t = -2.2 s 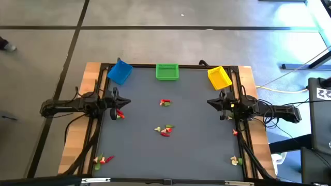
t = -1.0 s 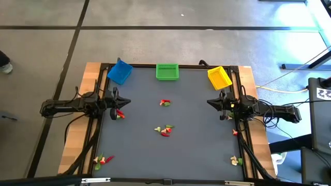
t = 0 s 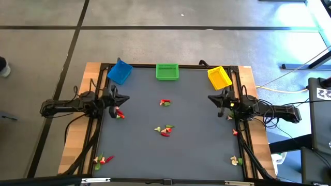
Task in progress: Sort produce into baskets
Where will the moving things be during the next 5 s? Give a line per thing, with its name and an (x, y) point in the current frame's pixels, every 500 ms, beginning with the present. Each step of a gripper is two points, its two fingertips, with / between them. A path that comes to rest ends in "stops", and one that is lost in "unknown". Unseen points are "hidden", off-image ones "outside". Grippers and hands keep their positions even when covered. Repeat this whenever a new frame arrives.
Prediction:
red chili pepper: (167, 101) (167, 101) (167, 101) (167, 101) (167, 101) (167, 101) (167, 101) (167, 101) (167, 100) (167, 99) (169, 91)
robot's left gripper: (130, 97)/(130, 98) (129, 93)/(129, 93) (128, 89)/(128, 89) (133, 90)/(133, 90) (141, 90)/(141, 90) (145, 93)/(145, 93) stops
robot's right gripper: (208, 97)/(208, 97) (209, 96)/(209, 95) (206, 92)/(206, 92) (196, 85)/(197, 85) (178, 89)/(178, 89) (176, 99)/(176, 96) (172, 103)/(172, 99) (171, 103)/(171, 99) (171, 103)/(171, 101) (171, 101)/(171, 100) (172, 94)/(172, 94)

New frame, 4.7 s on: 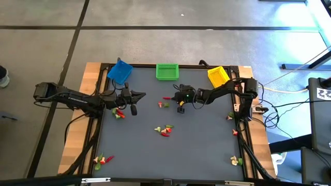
red chili pepper: (168, 98) (170, 87) (172, 79) (173, 72) (174, 68) (174, 68) (172, 71) (168, 73) (164, 73) stops
robot's left gripper: (146, 94)/(146, 94) (146, 94)/(146, 94) (146, 94)/(146, 94) (146, 93)/(146, 94) (146, 94)/(146, 94) (146, 94)/(146, 94) (146, 93)/(146, 94) (145, 89)/(146, 92) (148, 89)/(150, 95) (157, 96)/(159, 102) (161, 100)/(162, 105)
robot's right gripper: (171, 99)/(171, 99) (174, 87)/(174, 87) (177, 72)/(177, 72) (178, 69)/(178, 69) (178, 71)/(178, 70) (178, 71)/(178, 70) (178, 72)/(180, 70) (176, 73)/(177, 69) (178, 95)/(178, 91) (185, 118)/(183, 114) (188, 124)/(188, 120)

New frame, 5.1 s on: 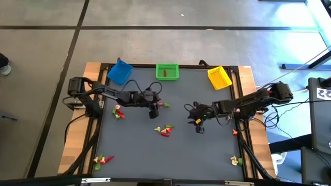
red-capped mushroom: (160, 104) (160, 104) (161, 104) (161, 103) (159, 101) (154, 98) (148, 90) (142, 79) hidden hidden hidden
robot's left gripper: (161, 101)/(162, 106) (160, 101)/(161, 105) (160, 102)/(161, 104) (160, 102)/(160, 103) (159, 99)/(159, 100) (153, 96)/(153, 97) (147, 88)/(147, 89) (141, 77)/(141, 78) (129, 70)/(130, 70) (122, 68)/(123, 69) (119, 69)/(122, 70)
robot's right gripper: (188, 123)/(188, 118) (188, 118)/(189, 114) (186, 116)/(187, 112) stops

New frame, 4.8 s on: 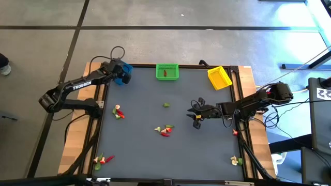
robot's left gripper: (120, 69)/(121, 70) (119, 69)/(123, 71) (127, 71)/(131, 74) (142, 76)/(145, 79) (152, 83)/(155, 87) (162, 91)/(163, 95) (168, 92)/(170, 99) (170, 95)/(172, 102) (167, 100)/(168, 107) (165, 99)/(166, 106) (166, 103)/(166, 105)

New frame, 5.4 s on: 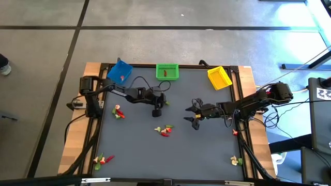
small green vegetable: (167, 103) (170, 103) (173, 108) (173, 108) (174, 107) (174, 106) (182, 100) (199, 87) hidden hidden hidden
robot's left gripper: (167, 103)/(167, 105) (170, 103)/(170, 104) (172, 108)/(172, 109) (173, 107)/(173, 109) (173, 107)/(173, 109) (173, 106)/(173, 110) (170, 103)/(169, 109) stops
robot's right gripper: (184, 118)/(185, 111) (179, 116)/(180, 108) (175, 114)/(176, 105) (174, 113)/(175, 105) (175, 109)/(175, 106) (175, 108)/(175, 107) (182, 101)/(182, 100) (199, 87)/(200, 85) (210, 76)/(211, 75) (215, 76)/(216, 75) (214, 79)/(216, 77)

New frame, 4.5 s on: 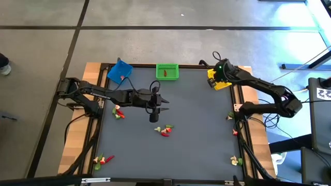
pale green mushroom: (158, 129) (158, 129) (158, 129) (158, 129) (158, 129) (158, 129) (158, 129) (158, 128) (158, 127) (157, 110) (147, 89)
robot's left gripper: (169, 103)/(169, 109) (169, 103)/(169, 109) (169, 104)/(169, 109) (164, 107)/(163, 114) (156, 117)/(155, 124) (156, 123)/(155, 130) (159, 127)/(156, 133) (158, 128)/(157, 130) (157, 126)/(157, 127) (157, 112)/(156, 113) (145, 87)/(146, 87)
robot's right gripper: (215, 76)/(216, 75) (214, 79)/(216, 77) (207, 79)/(211, 76) (192, 93)/(194, 88) (186, 110)/(187, 101) (185, 111)/(187, 102) (185, 111)/(187, 102) (185, 110)/(187, 102) (185, 109)/(187, 101) (185, 107)/(187, 98) (184, 104)/(187, 95)

